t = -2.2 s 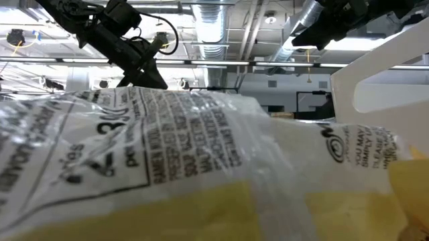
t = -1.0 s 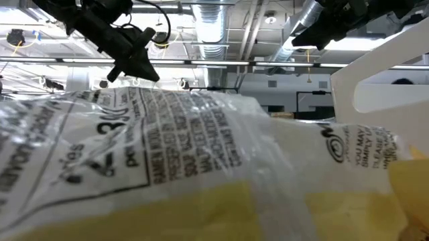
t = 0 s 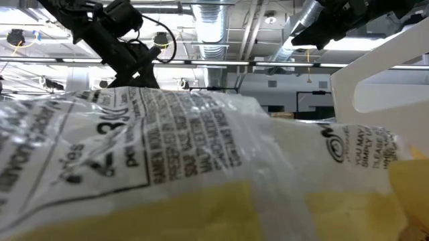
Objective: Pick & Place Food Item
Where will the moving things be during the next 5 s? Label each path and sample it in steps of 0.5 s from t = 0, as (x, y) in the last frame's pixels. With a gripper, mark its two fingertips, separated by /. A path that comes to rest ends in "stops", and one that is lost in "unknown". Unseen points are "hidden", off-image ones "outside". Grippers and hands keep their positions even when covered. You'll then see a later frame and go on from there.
robot's left gripper: (154, 99)/(160, 95) (156, 108)/(162, 104) (162, 103)/(162, 103) (167, 79)/(167, 79) (159, 88)/(159, 88) (141, 103)/(141, 103) (145, 117)/(145, 117) (153, 118)/(153, 118) (156, 120)/(157, 119) (150, 116)/(154, 113) (149, 98)/(155, 93)

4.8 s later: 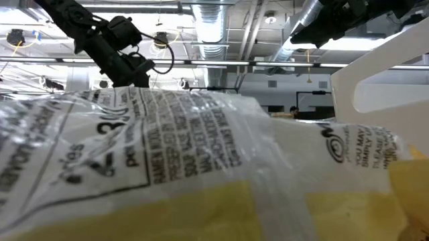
robot's left gripper: (148, 109)/(154, 105) (158, 89)/(161, 87) (168, 105)/(168, 105) (167, 118)/(167, 118) (166, 118)/(166, 118) (172, 86)/(172, 86) (178, 36)/(178, 36) outside (59, 8)/(59, 8) (4, 97)/(4, 97) (3, 113)/(3, 113)

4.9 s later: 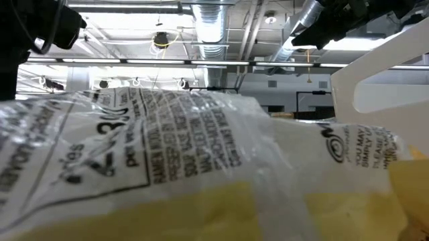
robot's left gripper: (7, 105)/(7, 105) outside outside outside outside outside outside outside outside outside outside

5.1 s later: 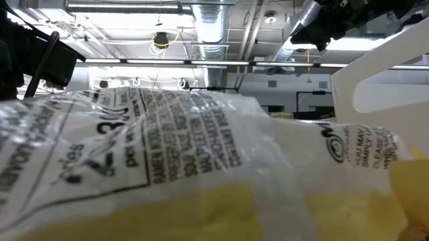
teal plastic spoon: hidden hidden hidden hidden hidden hidden hidden hidden hidden (85, 60) (125, 46)
robot's left gripper: outside outside outside outside outside outside outside outside (42, 116)/(42, 115) (108, 54)/(108, 52) (135, 43)/(135, 42)

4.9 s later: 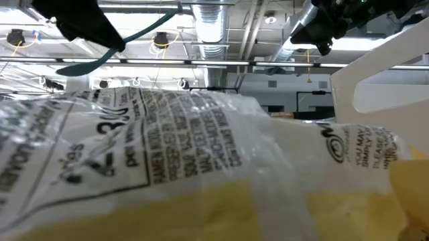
teal plastic spoon: (114, 48) (165, 38) (195, 45) (221, 61) (229, 66) (236, 69) (238, 66) (236, 66) (235, 67) (235, 68) (241, 69)
robot's left gripper: (126, 46)/(126, 45) (180, 31)/(181, 31) (196, 42)/(197, 42) (224, 61)/(225, 60) (234, 69)/(235, 69) (232, 73)/(233, 74) (236, 68)/(237, 69) stops
robot's right gripper: (291, 41)/(291, 41) (291, 41)/(291, 41) (287, 42)/(287, 42) (284, 35)/(284, 35) (272, 40)/(273, 41) (273, 33)/(273, 34) (269, 27)/(272, 39) (261, 33)/(265, 44) (256, 37)/(259, 46) (256, 38)/(257, 41) (257, 40)/(257, 41)

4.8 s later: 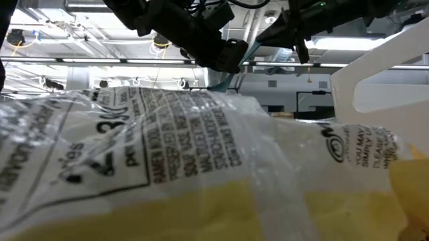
teal plastic spoon: (235, 68) (250, 71) (265, 74) (280, 77) (326, 55) (366, 49) (403, 53) (425, 55) hidden hidden hidden
robot's left gripper: (235, 70)/(236, 70) (236, 69)/(244, 71) (232, 68)/(243, 72) (234, 66)/(244, 69) (235, 66)/(244, 69) (235, 66)/(244, 68) (235, 66)/(243, 68) (235, 65)/(244, 68) (235, 66)/(243, 68) (238, 64)/(246, 66) (238, 64)/(247, 65)
robot's right gripper: (257, 39)/(257, 41) (257, 41)/(258, 42) (265, 41)/(265, 42) (296, 42)/(296, 43) (333, 22)/(333, 24) (372, 1)/(372, 4) outside outside outside outside outside

